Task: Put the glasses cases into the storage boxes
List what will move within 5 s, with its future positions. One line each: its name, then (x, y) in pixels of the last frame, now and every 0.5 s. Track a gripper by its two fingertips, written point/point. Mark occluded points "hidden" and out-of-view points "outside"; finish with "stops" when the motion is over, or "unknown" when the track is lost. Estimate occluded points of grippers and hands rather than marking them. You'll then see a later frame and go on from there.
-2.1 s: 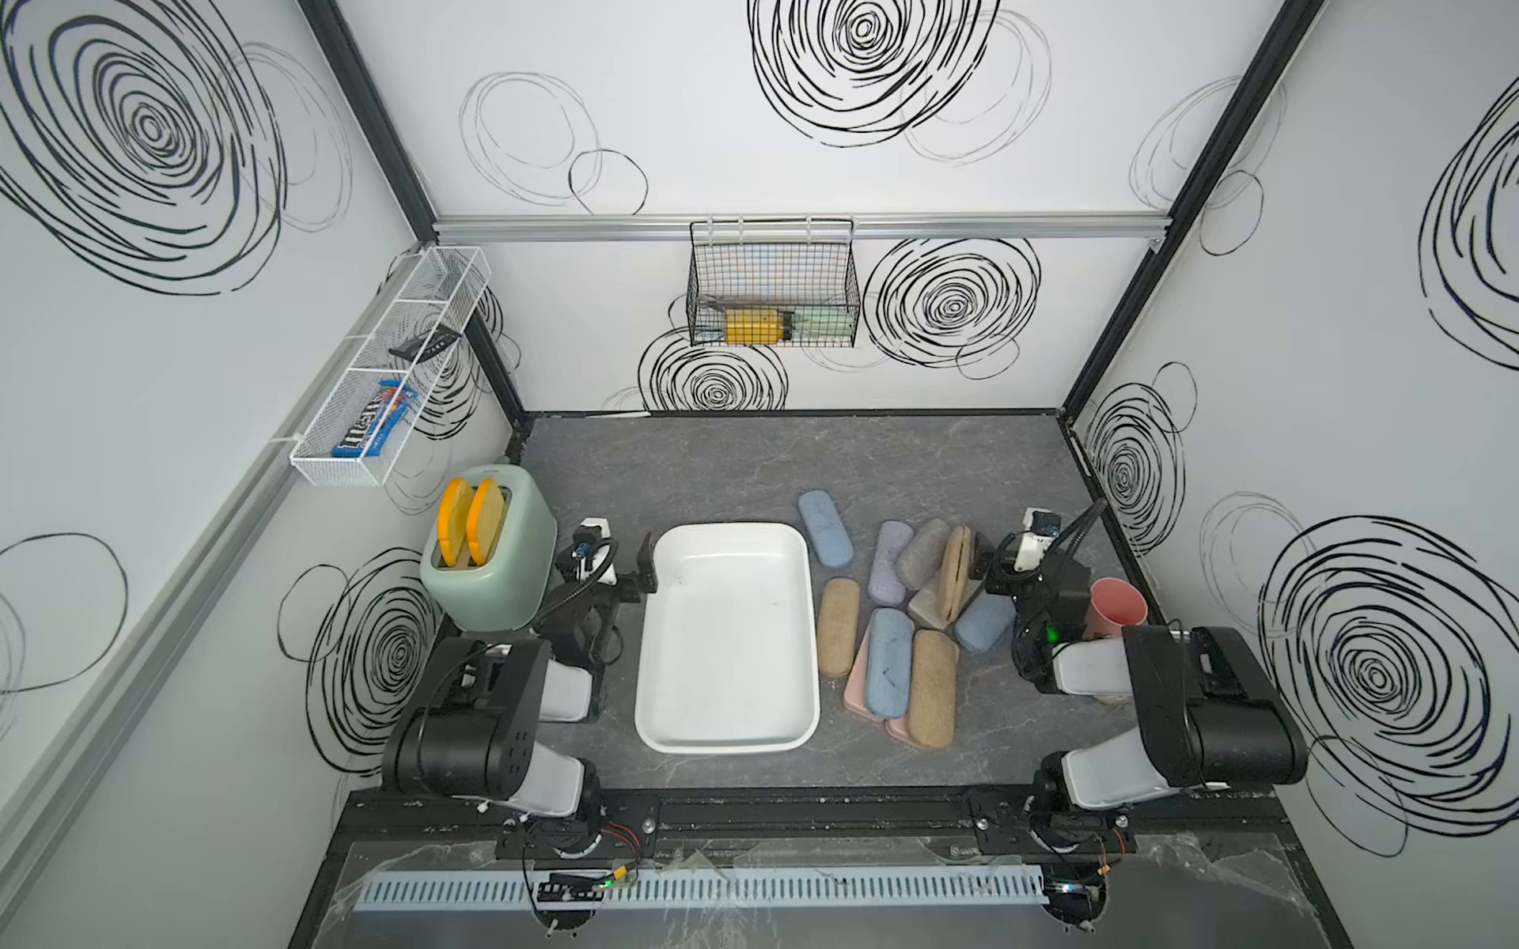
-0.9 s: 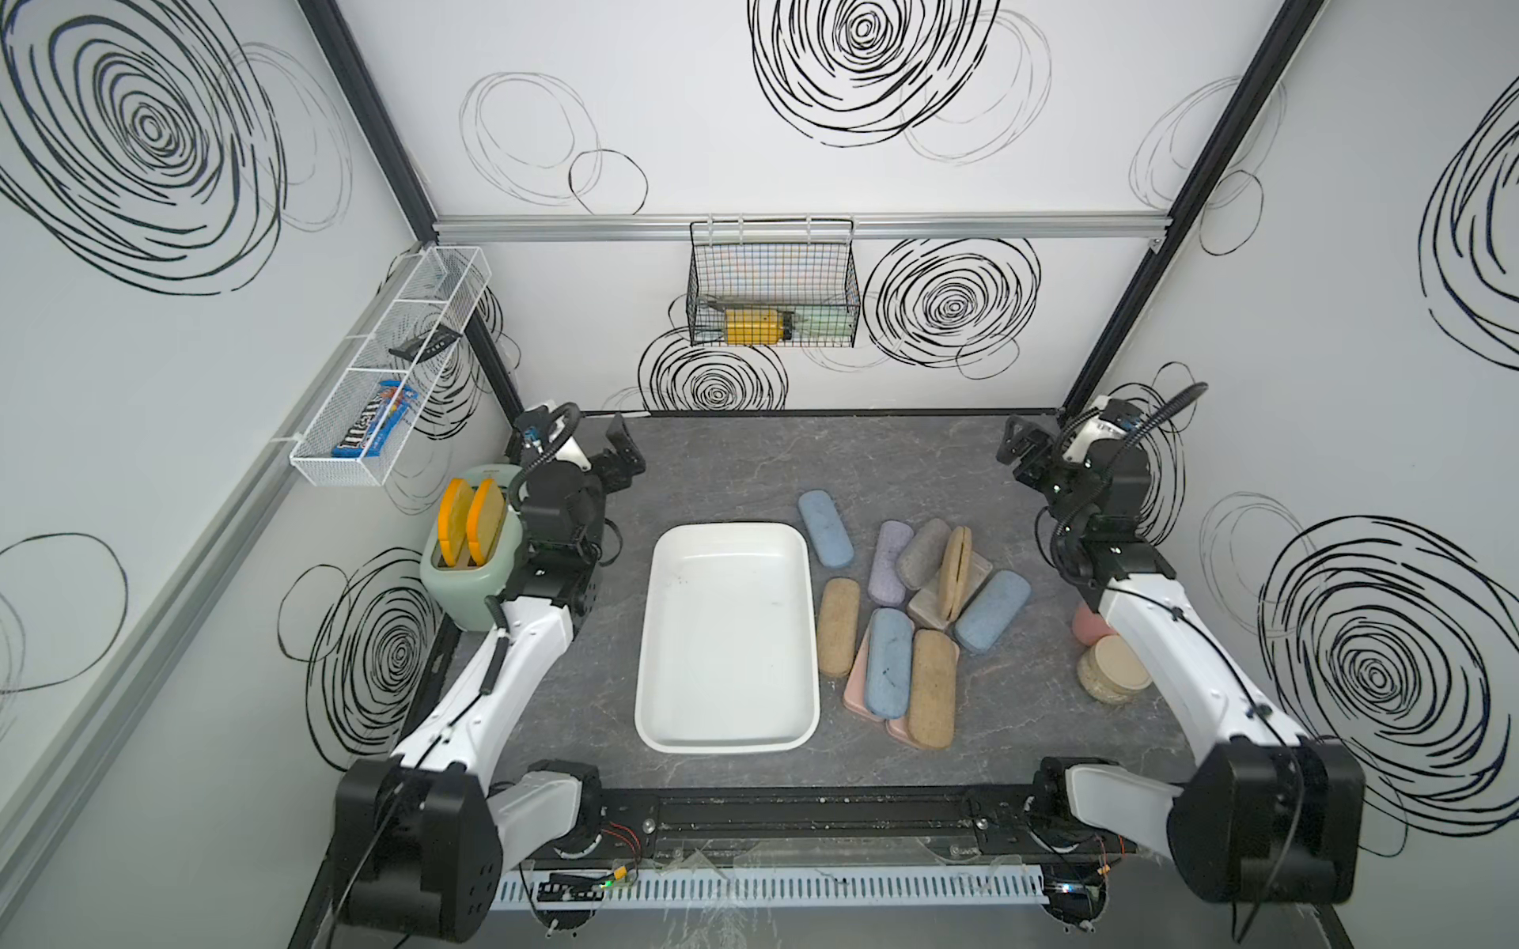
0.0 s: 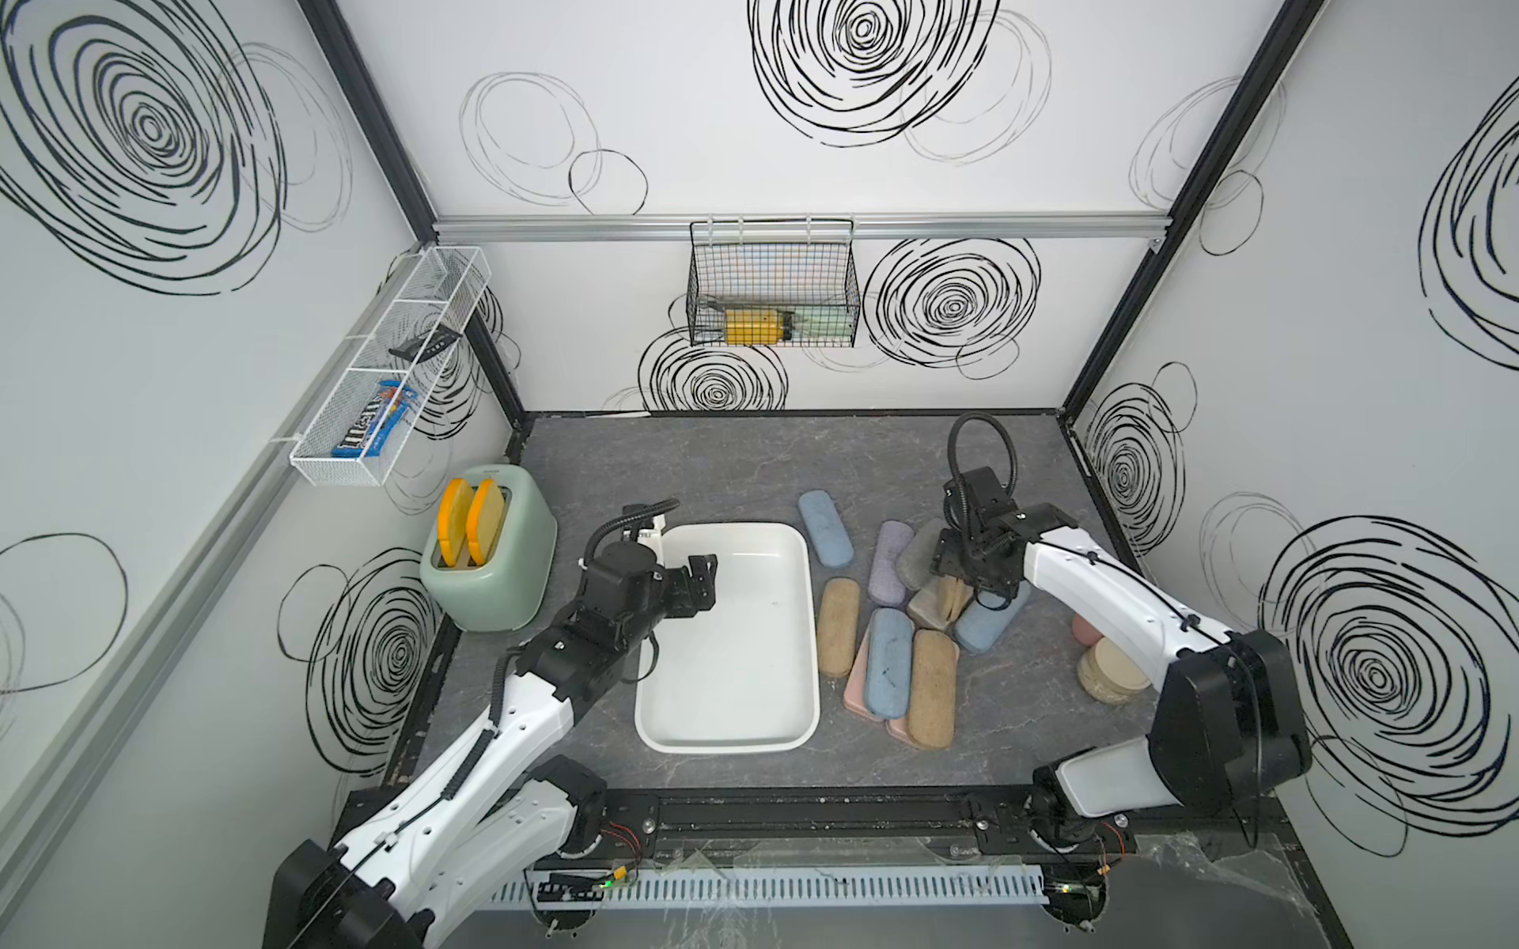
tan glasses case: (954, 574) (956, 576) (877, 566) (777, 553) (729, 584) (710, 598) stops
left gripper: (712, 558)/(712, 600) (706, 556)/(706, 598) (687, 549)/(693, 589) (664, 542)/(677, 579) (661, 543)/(674, 577) (665, 543)/(677, 577) (668, 543)/(682, 579) (669, 543)/(686, 579) (674, 546)/(686, 581) (681, 548)/(691, 589) (686, 550)/(695, 591)
right gripper: (938, 569)/(976, 577) (940, 577)/(973, 584) (865, 574)/(894, 569) (771, 568)/(796, 548) (722, 595)/(746, 570) (703, 607)/(726, 580) (697, 601)/(718, 573) (695, 593)/(717, 562) (710, 565)/(719, 527) (851, 600)/(858, 557) (902, 660)/(916, 612)

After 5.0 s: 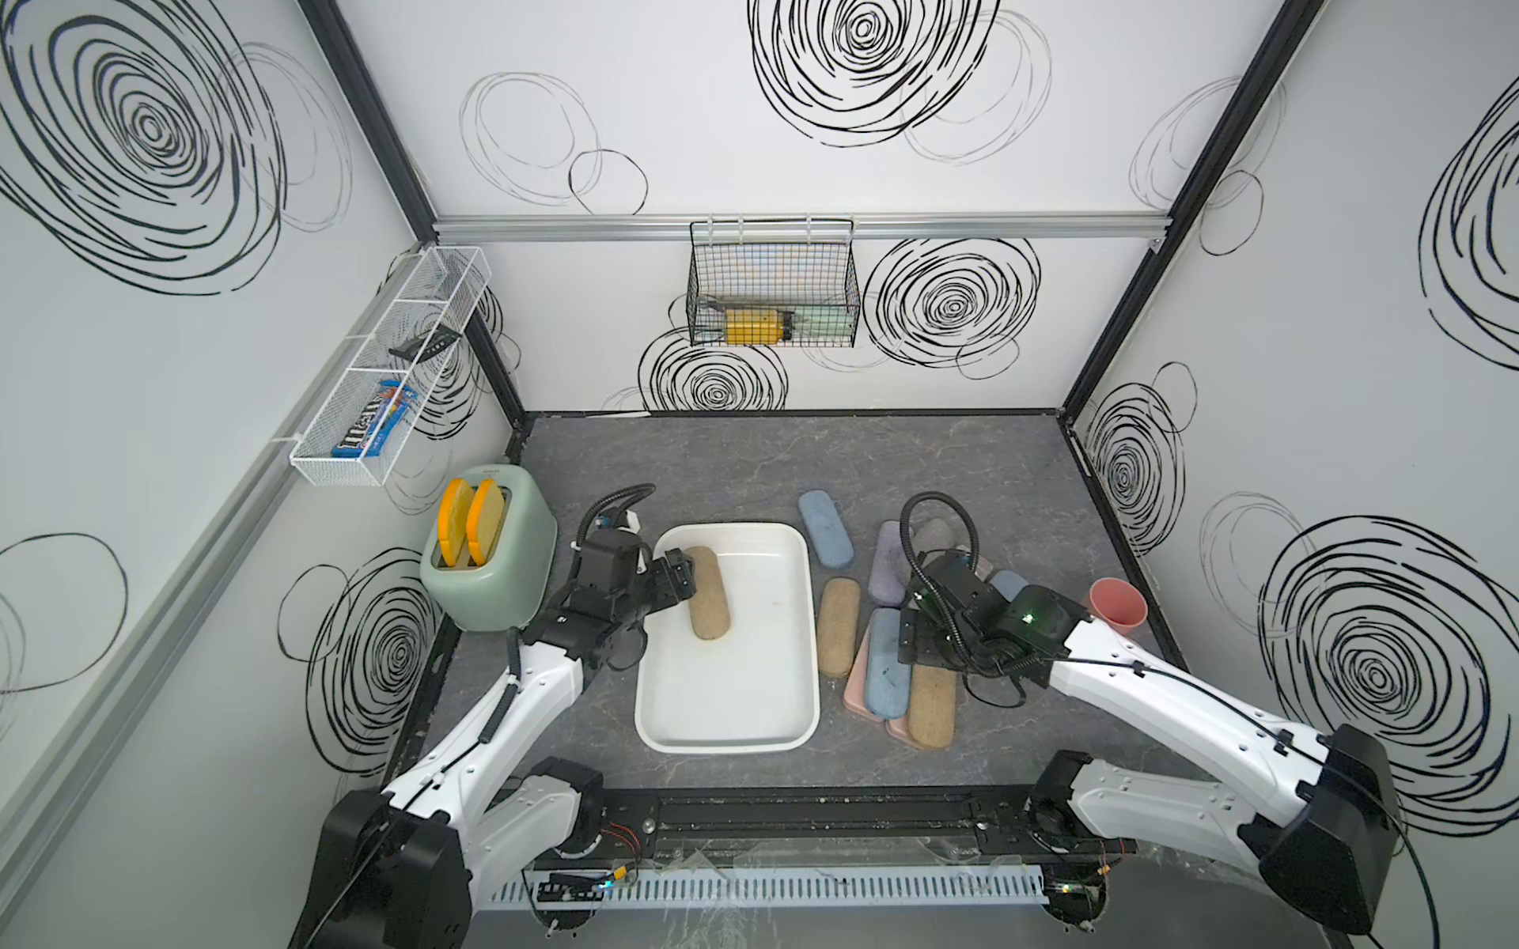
tan glasses case: (933, 688) (933, 688) (933, 688) (938, 693) (935, 671) (822, 622) (756, 601) (746, 594) (739, 591) stops
right gripper: (902, 660)/(916, 612) (909, 688)/(957, 686) (909, 690)/(959, 688) (914, 693)/(959, 690) (914, 679)/(959, 671) (794, 634)/(843, 627) (735, 616)/(780, 606) (724, 601)/(767, 596) (716, 595)/(760, 592) (709, 588)/(755, 585) (721, 578)/(760, 565)

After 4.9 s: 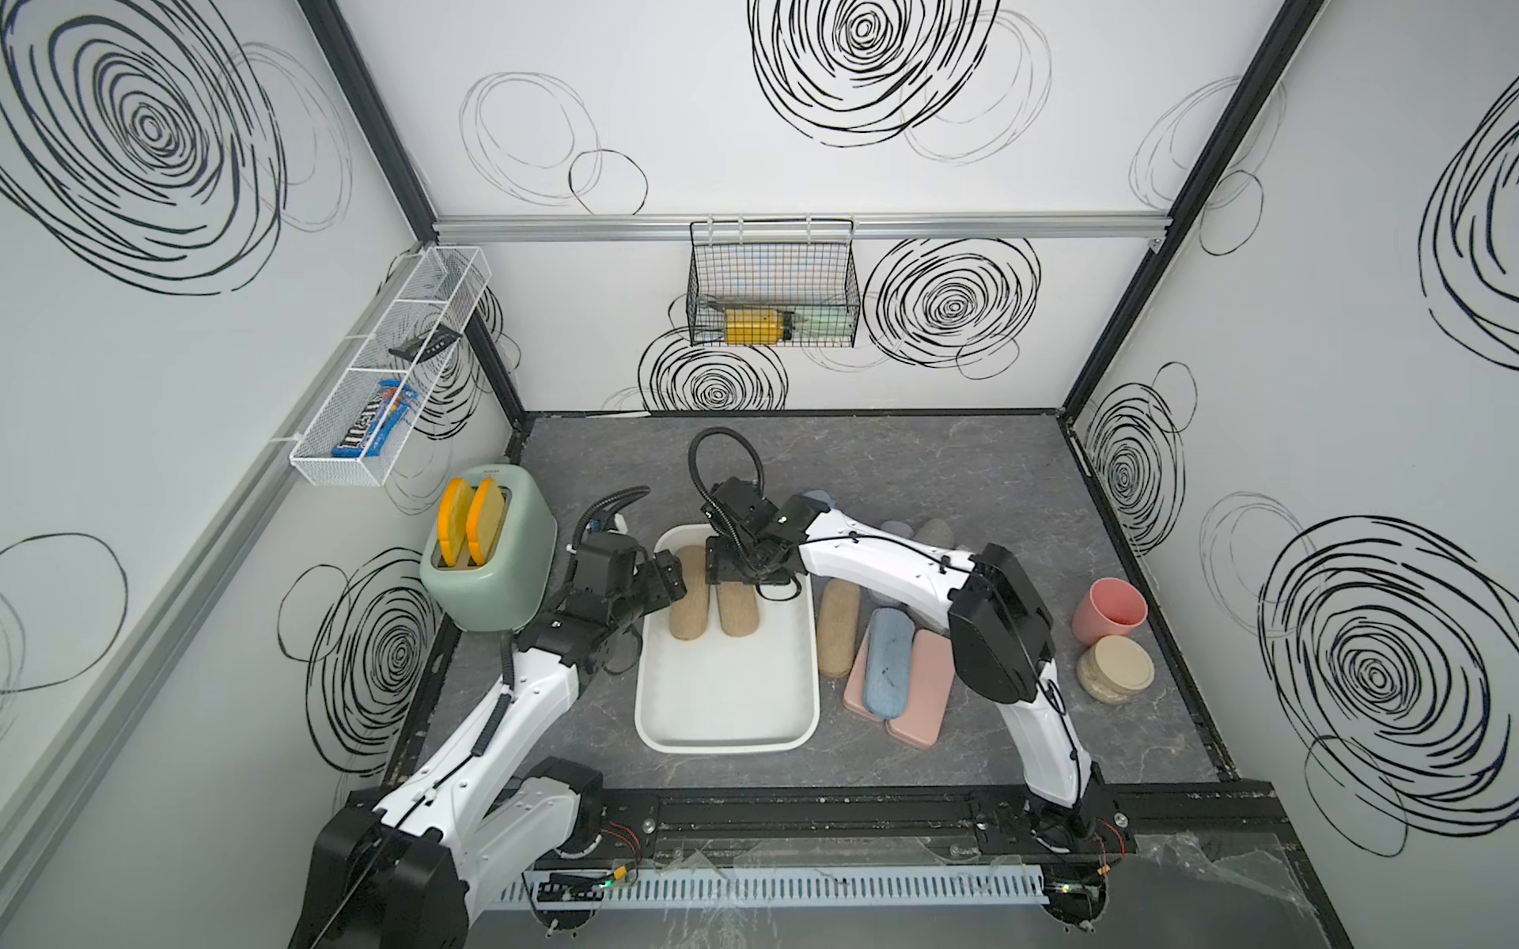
blue glasses case: (888, 664) (888, 664) (888, 664) (888, 664) (888, 664) (888, 664) (888, 663) (864, 623) (808, 542) (771, 568) (779, 584)
left gripper: (674, 550)/(686, 591) (705, 562)/(707, 605) (839, 621)/(829, 665) (919, 656)/(900, 702) (940, 669)/(915, 711) (918, 667)/(872, 683) (914, 665)/(869, 676) (890, 624)/(845, 631) (831, 547)/(789, 547) (792, 571)/(752, 571) (798, 586)/(759, 586)
right gripper: (707, 577)/(755, 572) (776, 586)/(781, 539) (917, 599)/(933, 556) (989, 608)/(1012, 568) (999, 612)/(1023, 572) (997, 610)/(1023, 572) (999, 611)/(1023, 573) (999, 611)/(1023, 573) (998, 610)/(1022, 572) (990, 612)/(1012, 572) (982, 612)/(1003, 572)

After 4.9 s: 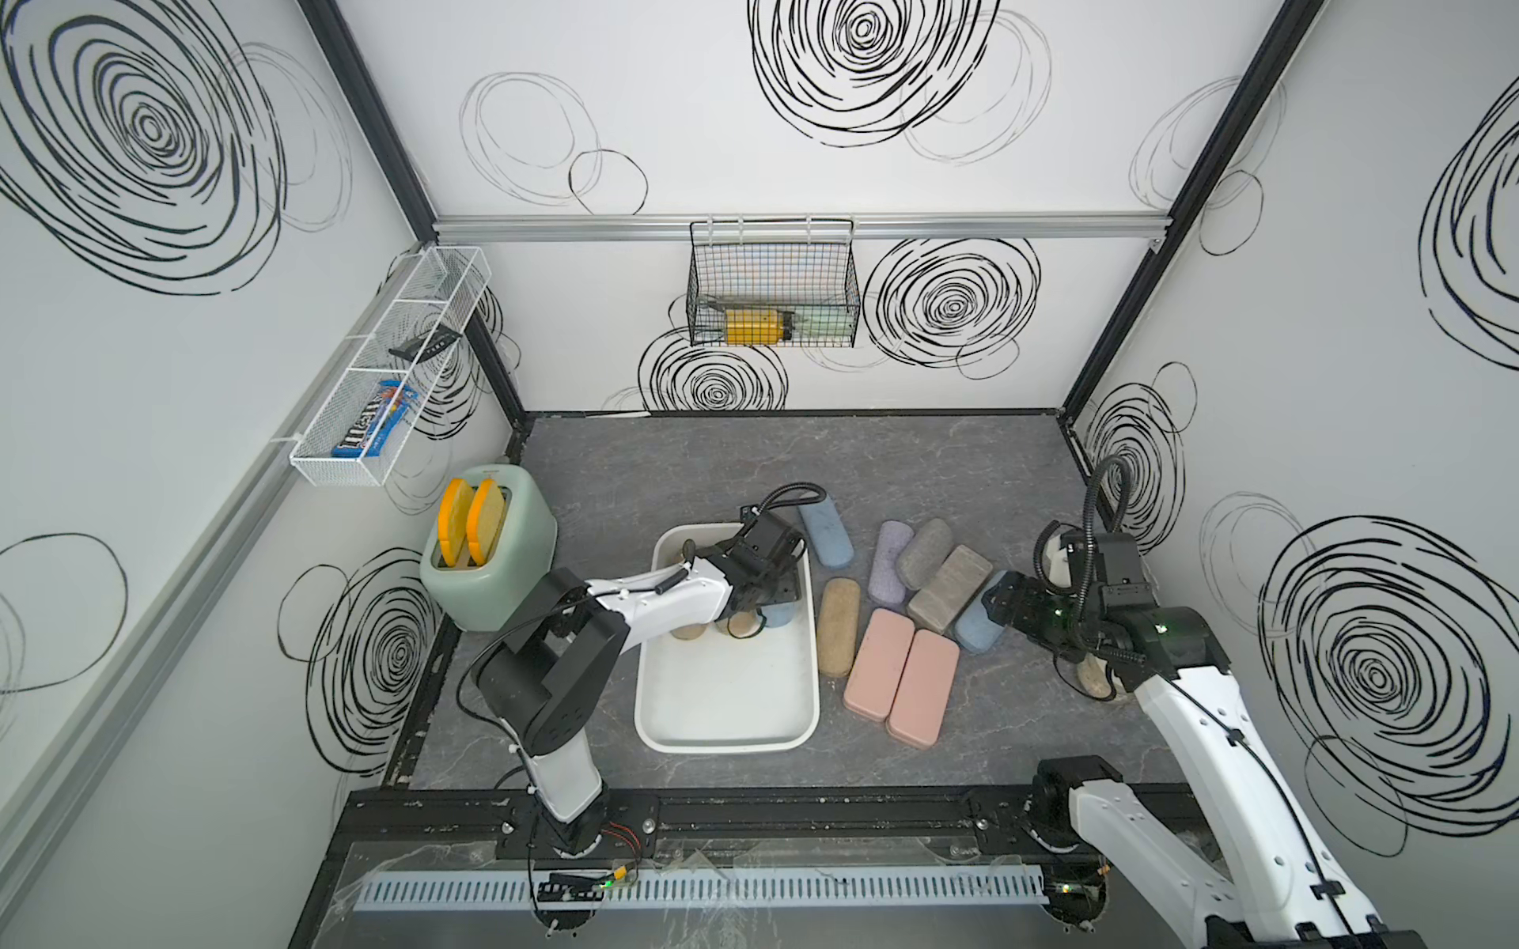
blue glasses case: (992, 610) (992, 610) (992, 610) (992, 610) (992, 610) (990, 610) (999, 614) (992, 610) (998, 614) (941, 595) (858, 603)
left gripper: (797, 586)/(759, 586) (800, 586)/(759, 586) (801, 572)/(758, 575) (762, 542)/(739, 567) (697, 531)/(704, 576) (674, 546)/(686, 588) stops
right gripper: (983, 612)/(1004, 572) (978, 612)/(999, 574) (975, 611)/(995, 571) (972, 605)/(990, 565) (967, 604)/(1005, 597) (959, 603)/(1023, 638) (959, 607)/(1023, 638) (959, 603)/(1018, 631) (967, 607)/(1020, 631) (913, 601)/(965, 611) (833, 616)/(884, 615)

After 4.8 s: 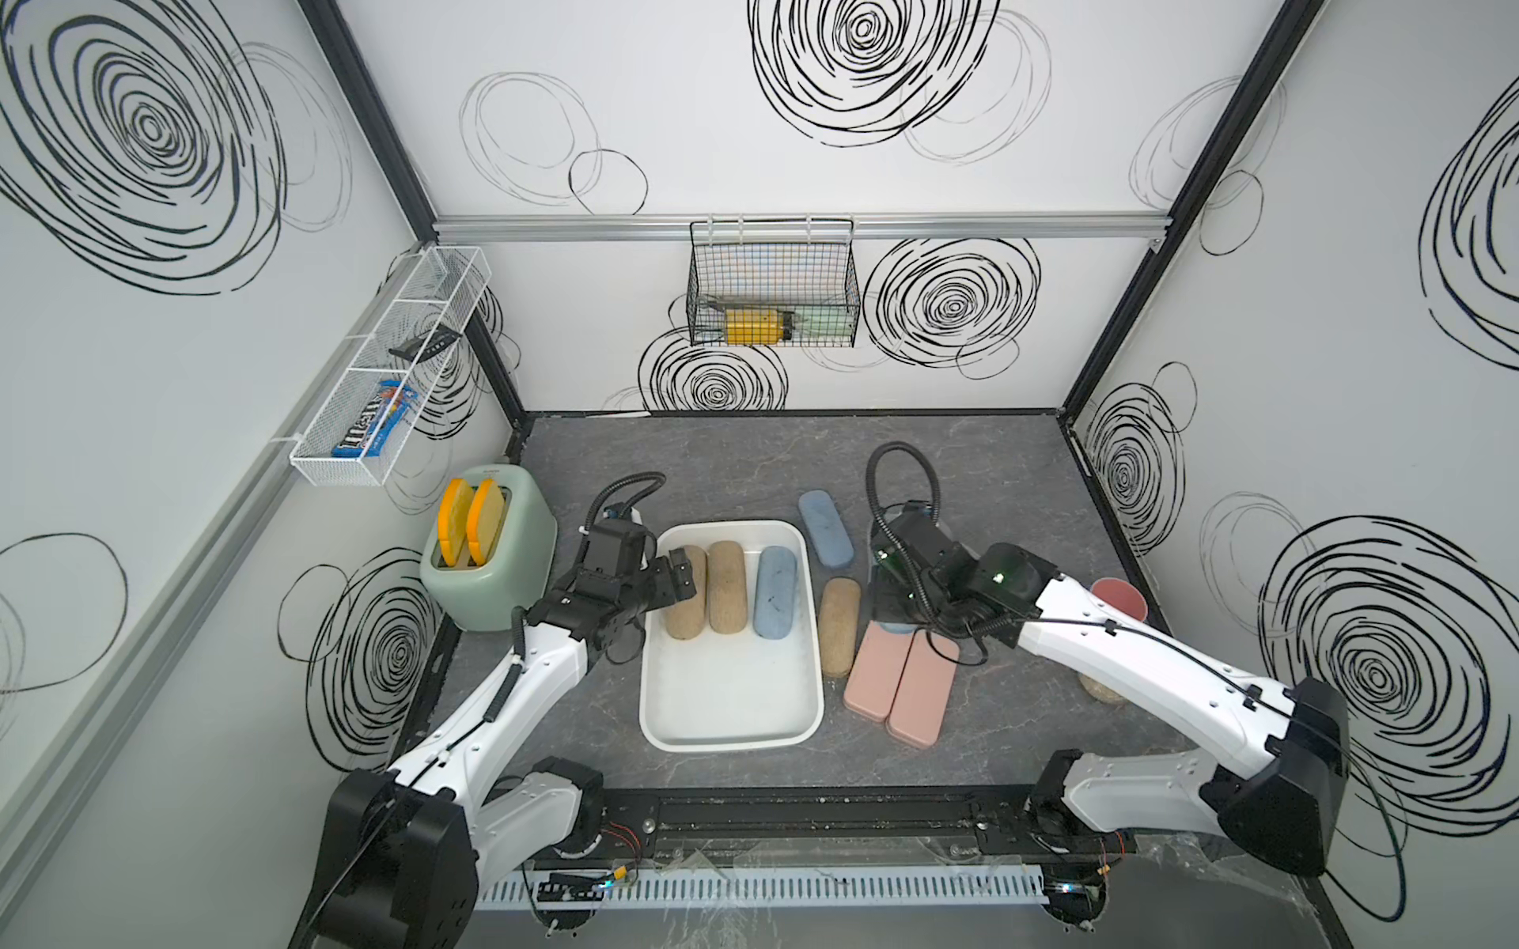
blue glasses case: (897, 581) (801, 636) (705, 690) (700, 690) (695, 689) (691, 688) stops
right gripper: (871, 595)/(923, 595) (777, 648)/(826, 643) (684, 700)/(729, 690) (676, 699)/(725, 690) (668, 698)/(721, 690) (660, 698)/(717, 690) (664, 690)/(696, 666) (759, 621)/(773, 600) (886, 531)/(937, 559) (898, 529)/(959, 562) (895, 531)/(957, 565)

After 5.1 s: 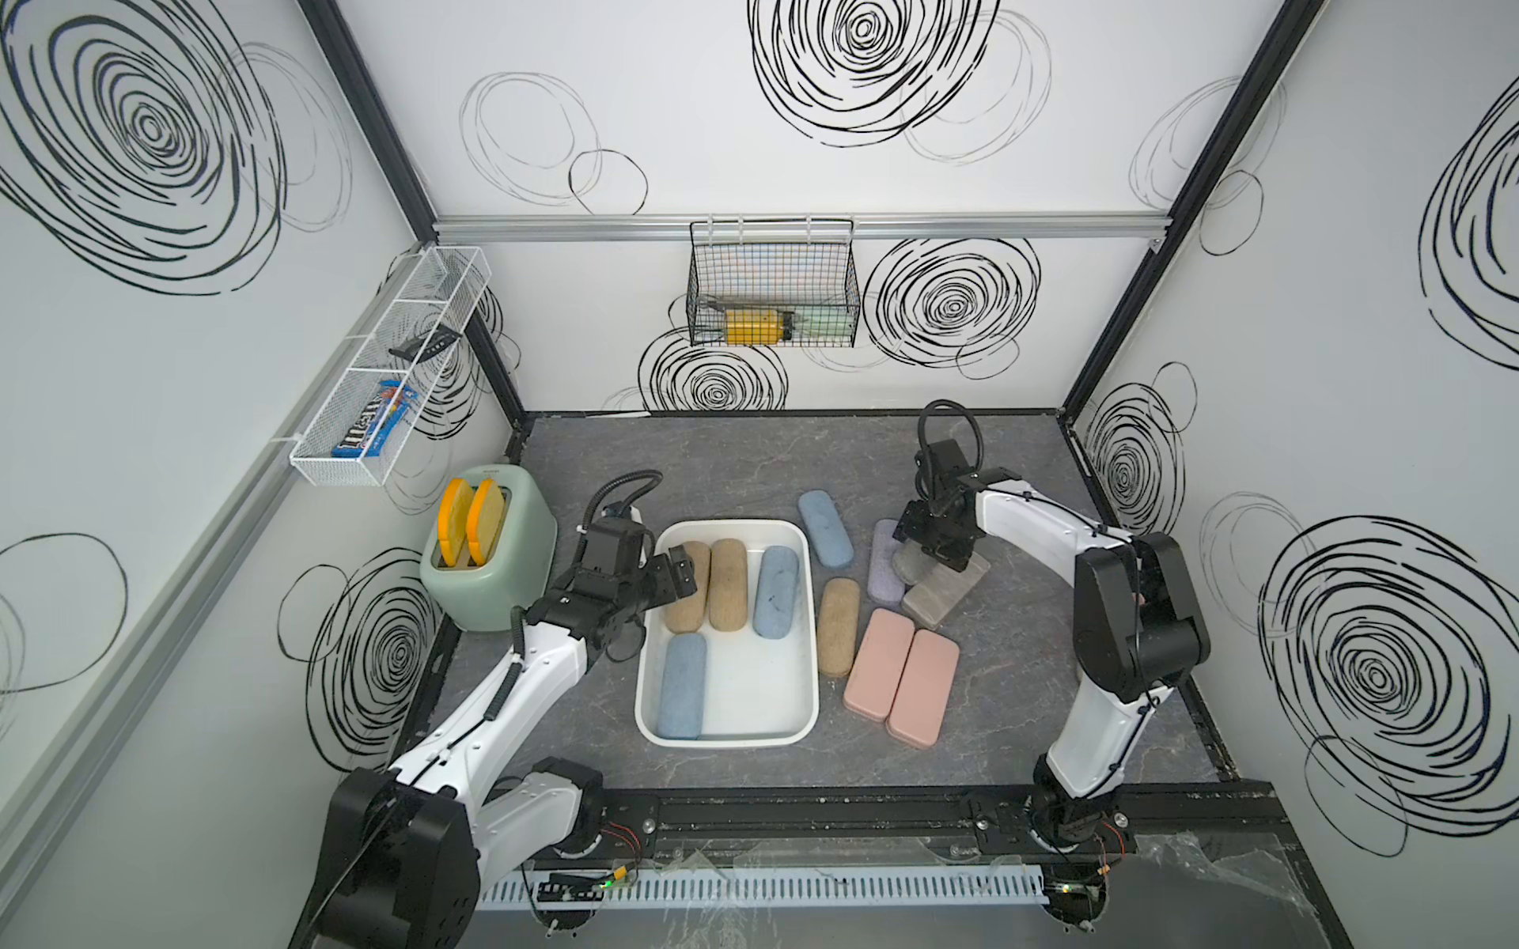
gray oval glasses case: (921, 550) (914, 555) (925, 561) (928, 561) (898, 572) (822, 615) (748, 681) stops
right gripper: (895, 531)/(957, 565) (883, 539)/(945, 567) (904, 544)/(960, 575) (910, 547)/(960, 571) (879, 562)/(924, 579) (802, 606)/(846, 618) (729, 667)/(772, 677) (721, 671)/(761, 681) (720, 670)/(761, 678) (721, 672)/(764, 676) (715, 683)/(763, 683)

